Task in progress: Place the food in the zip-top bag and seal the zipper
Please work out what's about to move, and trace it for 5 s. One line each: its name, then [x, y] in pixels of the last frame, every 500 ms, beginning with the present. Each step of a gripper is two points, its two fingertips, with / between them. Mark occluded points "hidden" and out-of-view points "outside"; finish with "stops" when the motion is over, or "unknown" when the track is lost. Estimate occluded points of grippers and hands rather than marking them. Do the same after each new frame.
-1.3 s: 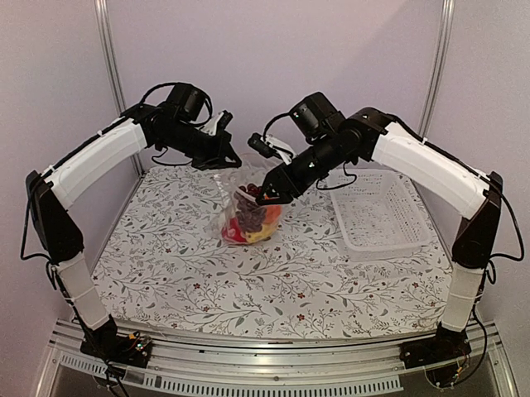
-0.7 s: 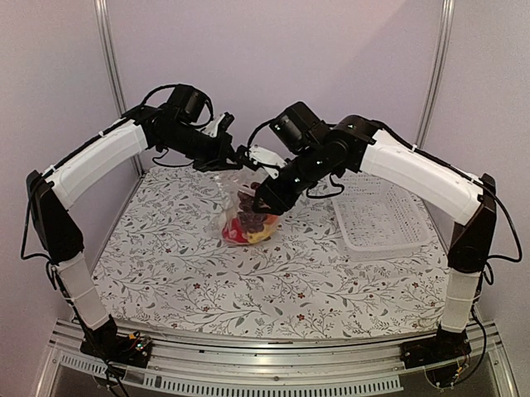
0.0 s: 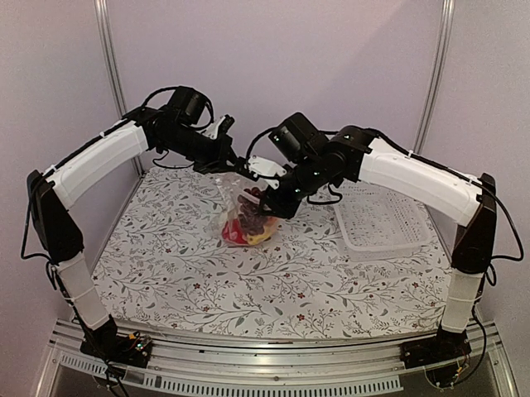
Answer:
clear zip-top bag of fruit: [248, 208] [254, 209] [259, 212] [261, 213] [261, 213] [262, 213] [262, 215] [261, 218] [260, 219] [260, 222] [257, 226]
robot's left gripper: [242, 169]/[242, 169] [248, 156]/[248, 156] [210, 142]/[222, 142] [201, 180]/[211, 183] [224, 185]/[228, 188] [233, 185]/[233, 185] [231, 182]/[231, 182] [228, 180]/[231, 184] [235, 183]/[235, 183] [233, 189]/[233, 189] [227, 193]/[227, 193]
robot's right gripper: [260, 213]/[265, 205] [262, 193]/[262, 193] [264, 199]/[264, 199] [267, 203]/[267, 203] [268, 203]/[268, 203] [264, 206]/[270, 198] [245, 198]/[251, 191] [243, 198]/[243, 198] [246, 202]/[247, 200] [245, 176]/[253, 165] [231, 184]/[239, 170]

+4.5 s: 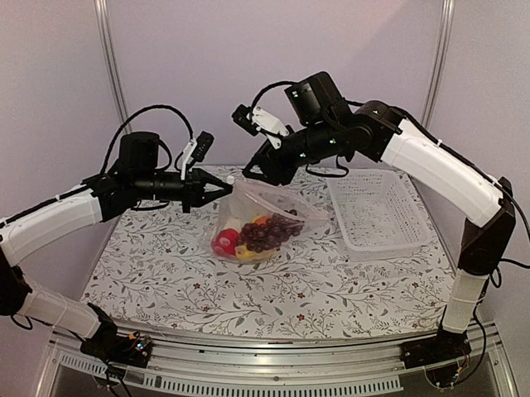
clear zip-top bag of fruit: [260, 222] [257, 226] [256, 228] [255, 229] [255, 229] [252, 225] [254, 223] [251, 219] [255, 178] [264, 211] [263, 239]
robot's left gripper: [232, 189]/[232, 189] [227, 193]/[227, 193] [227, 191]/[227, 191] [227, 192]/[227, 192] [229, 191]/[229, 191] [220, 184]/[220, 184] [218, 181]/[218, 181] [219, 174]/[219, 174] [242, 132]/[242, 132] [254, 208]/[254, 208] [224, 187]/[239, 208]
robot's right gripper: [244, 175]/[252, 164] [230, 185]/[238, 172] [226, 188]/[229, 182] [225, 187]/[225, 185] [226, 186]/[227, 185] [265, 198]/[266, 197] [321, 213]/[322, 212] [321, 201]/[332, 191] [332, 155]/[352, 148] [331, 162]/[351, 157] [330, 151]/[358, 149]

